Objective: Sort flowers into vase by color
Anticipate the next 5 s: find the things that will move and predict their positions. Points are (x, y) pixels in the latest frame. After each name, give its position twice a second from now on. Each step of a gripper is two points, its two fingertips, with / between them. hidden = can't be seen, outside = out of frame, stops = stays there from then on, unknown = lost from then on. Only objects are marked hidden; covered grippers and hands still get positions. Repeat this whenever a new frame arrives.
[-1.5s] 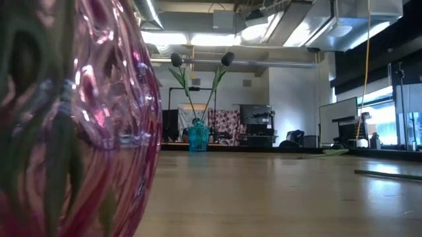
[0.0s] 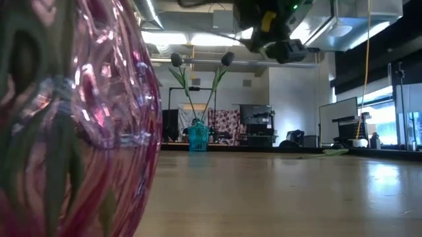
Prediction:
dark purple tulip: (206, 31) (180, 31) (154, 32) hidden (152, 36) (159, 33) (167, 36) (168, 44) (159, 43) hidden (141, 26)
robot's left gripper: (139, 49)/(139, 36) (157, 67)/(159, 55) (158, 61)/(156, 48) (162, 36)/(153, 17) (175, 35)/(168, 15) (176, 32)/(170, 14) (175, 21)/(174, 18) (177, 30)/(177, 30) (168, 47)/(168, 46) (154, 29)/(154, 29) (151, 16)/(150, 14)
robot's right gripper: (253, 50)/(253, 50) (243, 44)/(243, 44) (220, 40)/(220, 40) (204, 34)/(204, 34) (178, 21)/(178, 21) (166, 12)/(166, 12) (167, 15)/(163, 10) (169, 19)/(164, 10) (173, 15)/(173, 6) outside/(149, 12) outside

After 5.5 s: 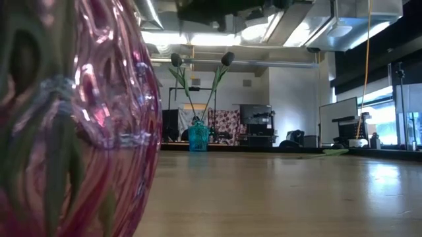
dark purple tulip: (185, 41) (214, 41) (221, 51) (211, 61) (206, 60) (205, 61) (210, 58) (210, 57) (210, 56) (209, 62) (207, 70)
robot's left gripper: (129, 76)/(132, 73) (124, 91)/(126, 87) (131, 76)/(133, 72) (133, 76)/(135, 73) (133, 76)/(135, 73) (133, 76)/(135, 73) (133, 75)/(135, 72) (134, 73)/(135, 69) (135, 64)/(136, 61) stops
robot's right gripper: (178, 14)/(178, 15) outside (221, 34)/(221, 34) (211, 49)/(211, 49) (206, 50)/(206, 50) (205, 53)/(205, 53) (210, 48)/(210, 48) (210, 47)/(210, 47) (210, 47)/(210, 47) (210, 47)/(210, 47) (207, 58)/(207, 58)

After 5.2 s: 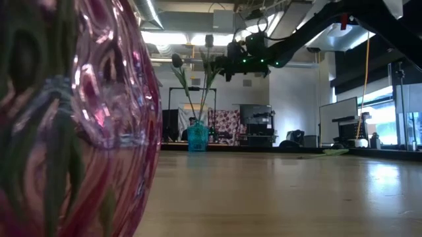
dark purple tulip: (206, 74) (201, 72) (201, 77) (200, 81) stops
dark purple tulip: (210, 86) (203, 84) stops
robot's left gripper: (135, 63)/(136, 60) (135, 63)/(136, 59) (135, 62)/(136, 59) (135, 59)/(136, 56) (135, 59)/(136, 55) (135, 59)/(136, 55) (135, 57)/(135, 53) (128, 49)/(127, 44) (124, 56)/(122, 50) (117, 50)/(112, 40) (111, 48)/(102, 34)
robot's right gripper: (205, 63)/(205, 63) (198, 65)/(199, 67) (197, 61)/(198, 65) (200, 62)/(203, 69) (203, 69)/(205, 77) (207, 65)/(209, 73) (217, 61)/(219, 69) (260, 85)/(267, 92) (319, 144)/(332, 142) (327, 149)/(335, 148) (325, 156)/(330, 156)

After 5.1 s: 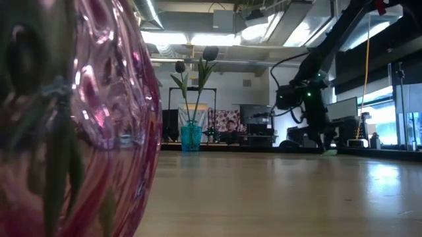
dark purple tulip: (326, 152) (287, 109) (238, 53) (214, 56) (215, 56) (189, 53) (158, 45) (169, 45) (174, 56) (177, 66) (179, 69)
robot's left gripper: (111, 49)/(102, 35) (107, 37)/(95, 22) outside outside outside outside (147, 3)/(147, 3) (174, 26)/(174, 26) (173, 30)/(173, 30) (176, 37)/(176, 37) (179, 43)/(179, 43)
robot's right gripper: (323, 157)/(325, 156) (272, 106)/(272, 106) (202, 4)/(202, 4) outside outside outside outside outside outside outside outside

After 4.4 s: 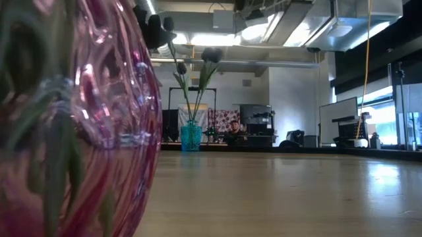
dark purple tulip: (177, 66) (178, 69) (179, 74) (179, 78) (180, 80) (180, 83) hidden hidden hidden hidden hidden
pink glass vase: (76, 119) (76, 119) (76, 119) (77, 119) (78, 119) (80, 119) (96, 121) stops
robot's left gripper: (175, 38)/(175, 38) (178, 42)/(178, 42) (181, 53)/(182, 52) (179, 54)/(181, 52) (185, 53)/(185, 52) (187, 70)/(189, 69) (180, 74)/(183, 73) (167, 70)/(169, 68) (148, 60)/(151, 56) (128, 19)/(118, 6) (125, 28)/(114, 15)

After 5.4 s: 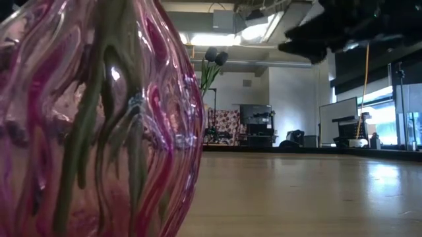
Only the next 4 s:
robot's left gripper: (116, 51)/(103, 41) (109, 42)/(92, 32) (114, 55)/(102, 47) (102, 42)/(90, 33) (90, 29)/(73, 19) (87, 36)/(71, 25) (84, 34)/(67, 24) stops
robot's right gripper: (282, 33)/(277, 46) (310, 40)/(302, 51) (345, 33)/(334, 46) (355, 10)/(342, 26) (346, 34)/(333, 49) (350, 35)/(337, 45) (352, 13)/(340, 25) (338, 53)/(337, 53) (340, 58)/(340, 58)

